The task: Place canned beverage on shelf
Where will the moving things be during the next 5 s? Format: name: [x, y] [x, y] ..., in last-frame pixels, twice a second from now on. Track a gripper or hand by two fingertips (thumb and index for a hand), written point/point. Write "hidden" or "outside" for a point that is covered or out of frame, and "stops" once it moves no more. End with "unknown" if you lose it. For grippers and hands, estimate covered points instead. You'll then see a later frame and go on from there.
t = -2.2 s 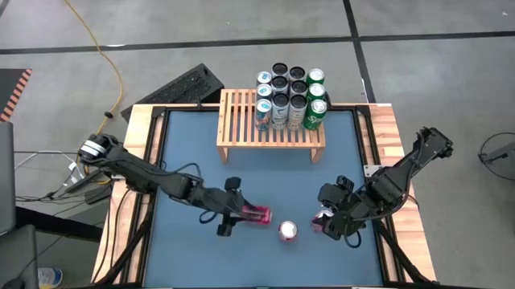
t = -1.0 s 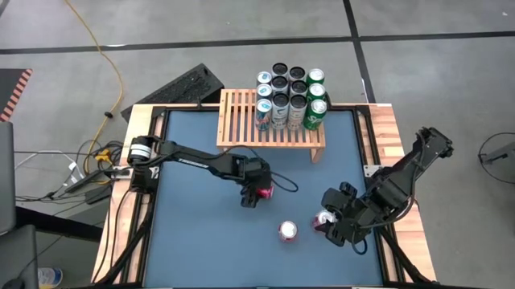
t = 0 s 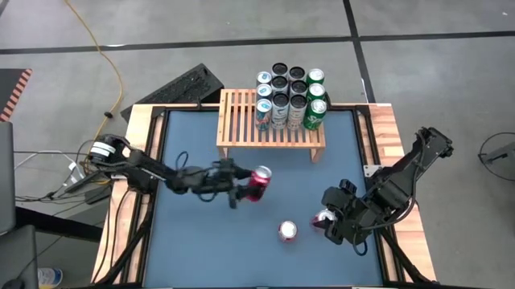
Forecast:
red Coca-Cola can: [257, 184] [245, 190] [254, 201] [261, 206] [260, 206] [260, 206] [260, 206] [260, 206] [261, 206] [265, 204] [272, 199]
robot's left gripper: [258, 175]/[259, 188] [243, 180]/[247, 194] [254, 191]/[259, 204] [260, 197]/[265, 211] [260, 196]/[265, 210] [260, 196]/[265, 210] [260, 195]/[265, 210] [261, 194]/[266, 209] [261, 193]/[267, 207] [265, 201]/[268, 217] [266, 211]/[264, 227]
robot's right gripper: [317, 223]/[323, 206] [309, 208]/[316, 191] [300, 201]/[307, 184] [279, 200]/[285, 184] [265, 205]/[275, 191] [262, 203]/[270, 193] [265, 201]/[268, 197] [259, 206]/[270, 193] [263, 203]/[268, 197] [266, 204]/[270, 197] [272, 199]/[274, 190]

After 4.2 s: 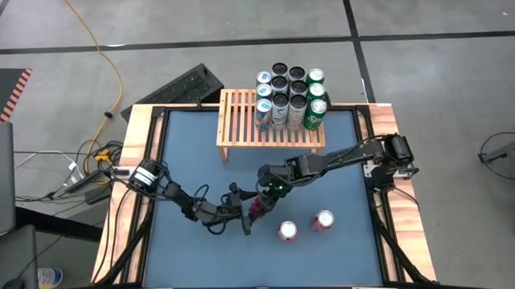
red Coca-Cola can: [261, 206] [268, 202] [274, 198] [279, 195] [281, 196] [280, 196] [278, 188] [274, 177] [273, 173] [271, 173] [268, 173]
robot's left gripper: [261, 192]/[267, 208] [265, 206]/[266, 222] [266, 211]/[263, 226] [266, 210]/[263, 226] [265, 187]/[265, 205] [266, 182]/[265, 198] [264, 177]/[265, 193] [262, 172]/[265, 187] [258, 161]/[265, 176] [264, 165]/[269, 180] [263, 163]/[269, 178]
robot's right gripper: [263, 203]/[268, 196] [269, 206]/[272, 198] [274, 191]/[274, 181] [280, 191]/[279, 181] [280, 192]/[278, 181] [280, 193]/[278, 183] [278, 189]/[281, 180] [276, 175]/[285, 170] [272, 170]/[281, 165] [266, 166]/[275, 162] [262, 165]/[271, 161]

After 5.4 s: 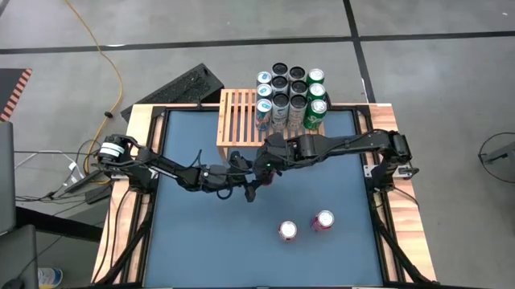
red Coca-Cola can: [266, 172] [270, 177] [264, 209] [256, 223] [253, 222] [254, 213] [250, 203] [251, 187] [252, 173] [252, 165] [251, 162]
robot's left gripper: [263, 164]/[269, 178] [267, 171]/[270, 185] [269, 203]/[262, 217] [258, 217]/[246, 227] [255, 221]/[243, 231] [258, 201]/[248, 215] [249, 190]/[238, 205] [251, 184]/[241, 200] [243, 159]/[243, 176] stops
robot's right gripper: [261, 165]/[271, 161] [260, 169]/[270, 161] [287, 184]/[291, 168] [280, 219]/[278, 201] [269, 224]/[263, 203] [260, 222]/[258, 201] [248, 214]/[248, 192] [244, 202]/[245, 187] [247, 176]/[254, 165] [245, 169]/[253, 159] [245, 167]/[253, 157]

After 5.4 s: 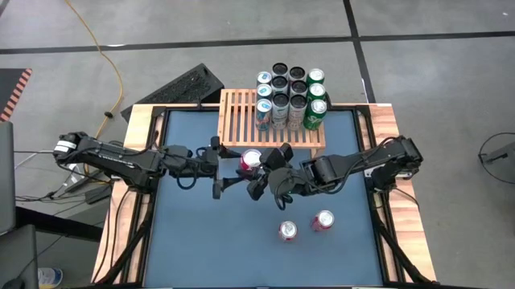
red Coca-Cola can: [250, 162] [248, 165] [249, 166] [247, 162] [245, 158] [243, 142] [241, 118] [239, 95] [239, 88] [242, 88] [245, 88]
human hand: outside outside outside outside outside outside outside [207, 283]/[204, 257] [208, 283]/[206, 255] [212, 278]/[212, 254] [214, 279]/[215, 255]
robot's left gripper: [244, 156]/[246, 177] [253, 161]/[255, 182] [258, 161]/[258, 183] [258, 162]/[259, 180] [258, 162]/[258, 181] [240, 118]/[243, 135] [235, 89]/[237, 102] [248, 80]/[249, 92] [247, 81]/[246, 95] [251, 83]/[249, 95] [253, 84]/[251, 96]
robot's right gripper: [244, 166]/[252, 157] [242, 168]/[250, 159] [244, 170]/[252, 160] [243, 172]/[253, 159] [252, 165]/[263, 151] [277, 157]/[290, 143] [276, 153]/[290, 141] [276, 152]/[290, 139] [275, 145]/[290, 133] stops

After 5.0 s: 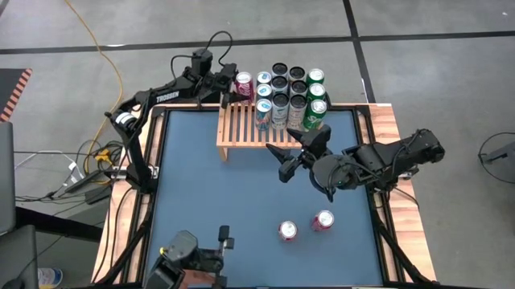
human hand: [214, 279]/[215, 255] [213, 281]/[215, 256] [209, 282]/[212, 253] [195, 284]/[197, 252] outside outside outside outside outside outside outside
robot's left gripper: [253, 84]/[251, 96] [252, 84]/[251, 96] [251, 83]/[250, 97] [241, 85]/[241, 100] [222, 85]/[222, 101] [224, 101]/[220, 120] [228, 110]/[222, 128] [225, 114]/[220, 131] stops
robot's right gripper: [272, 143]/[286, 131] [270, 148]/[283, 134] [270, 148]/[283, 135] [270, 148]/[283, 135] [289, 160]/[302, 146] [320, 200]/[333, 191] [324, 221]/[340, 216] [322, 220]/[338, 217] [321, 216]/[336, 214] [319, 220]/[332, 219] [317, 228]/[334, 225]

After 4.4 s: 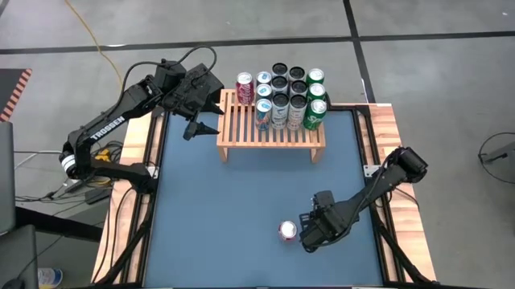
red Coca-Cola can: hidden hidden hidden hidden hidden [294, 191] [273, 191] [257, 190] [247, 193] [242, 197] [241, 199]
robot's left gripper: [225, 113]/[221, 131] [225, 113]/[221, 131] [225, 112]/[221, 130] [225, 112]/[221, 130] [225, 116]/[220, 133] [224, 128]/[210, 143] [225, 142]/[206, 154] [232, 161]/[210, 165] [241, 171]/[218, 176] [246, 180]/[224, 184] [247, 187]/[225, 191]
robot's right gripper: [319, 219]/[332, 217] [317, 228]/[333, 225] [321, 225]/[335, 223] [320, 221]/[329, 219] [313, 213]/[322, 211] [301, 190]/[309, 185] [282, 192]/[282, 181] [266, 193]/[264, 182] [257, 191]/[254, 180] [252, 195]/[249, 184] [250, 192]/[246, 182]

